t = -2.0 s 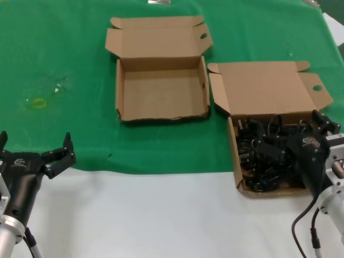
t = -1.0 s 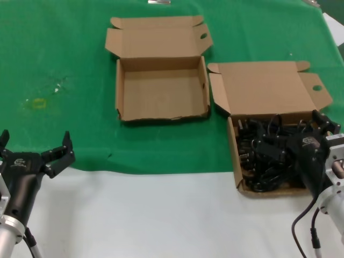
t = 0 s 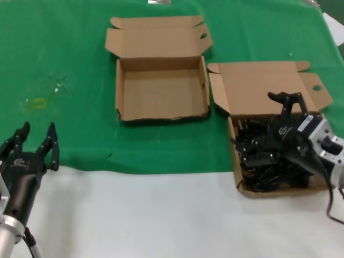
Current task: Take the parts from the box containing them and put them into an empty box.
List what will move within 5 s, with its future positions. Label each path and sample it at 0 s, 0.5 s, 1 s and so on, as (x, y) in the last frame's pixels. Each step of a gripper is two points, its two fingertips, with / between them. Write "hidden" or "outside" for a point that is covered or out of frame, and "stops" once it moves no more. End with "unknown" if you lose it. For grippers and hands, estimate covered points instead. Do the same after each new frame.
black bundled power cord: (281, 146) (281, 146) (281, 146) (281, 146) (281, 146) (280, 146) (280, 142) (269, 125) (227, 99) (182, 90) (174, 86)
robot's left gripper: (24, 129)/(49, 129) (32, 128)/(42, 128) (35, 127)/(39, 127) stops
robot's right gripper: (235, 139)/(271, 96) (264, 167)/(271, 112) (304, 181)/(290, 128) (305, 175)/(290, 125) (297, 168)/(287, 129) (289, 160)/(284, 137) (288, 148)/(286, 139) (283, 126)/(282, 118) (232, 102)/(231, 94) (188, 93)/(188, 86) (171, 91)/(171, 84)

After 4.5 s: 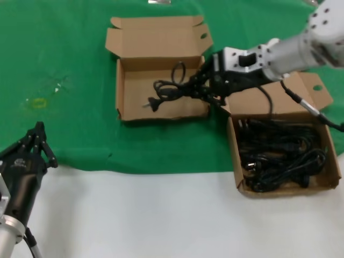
black bundled power cord: (182, 90) (174, 86) (166, 82) (163, 80) (165, 87) (168, 95) (169, 99) stops
robot's left gripper: (35, 127)/(39, 127) (35, 127)/(39, 127) (35, 127)/(39, 127) (35, 127)/(39, 127) (35, 127)/(39, 127) (35, 127)/(39, 127) (35, 127)/(39, 127) (35, 127)/(39, 127) (34, 128)/(40, 127) (27, 129)/(46, 128) (16, 131)/(55, 130)
robot's right gripper: (188, 93)/(188, 86) (171, 91)/(171, 84) (170, 85)/(170, 78) (167, 82)/(167, 75) (168, 84)/(168, 77) (167, 89)/(168, 73) (169, 89)/(169, 58) (172, 86)/(175, 41) (173, 86)/(178, 36) (165, 101)/(180, 56) (170, 113)/(197, 74)

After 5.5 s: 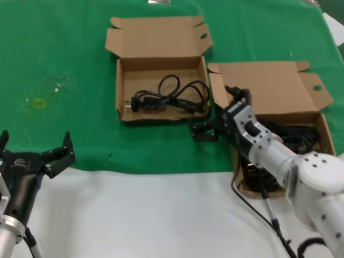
robot's right gripper: (190, 119)/(227, 89) (222, 123)/(267, 103) (258, 125)/(310, 114) stops

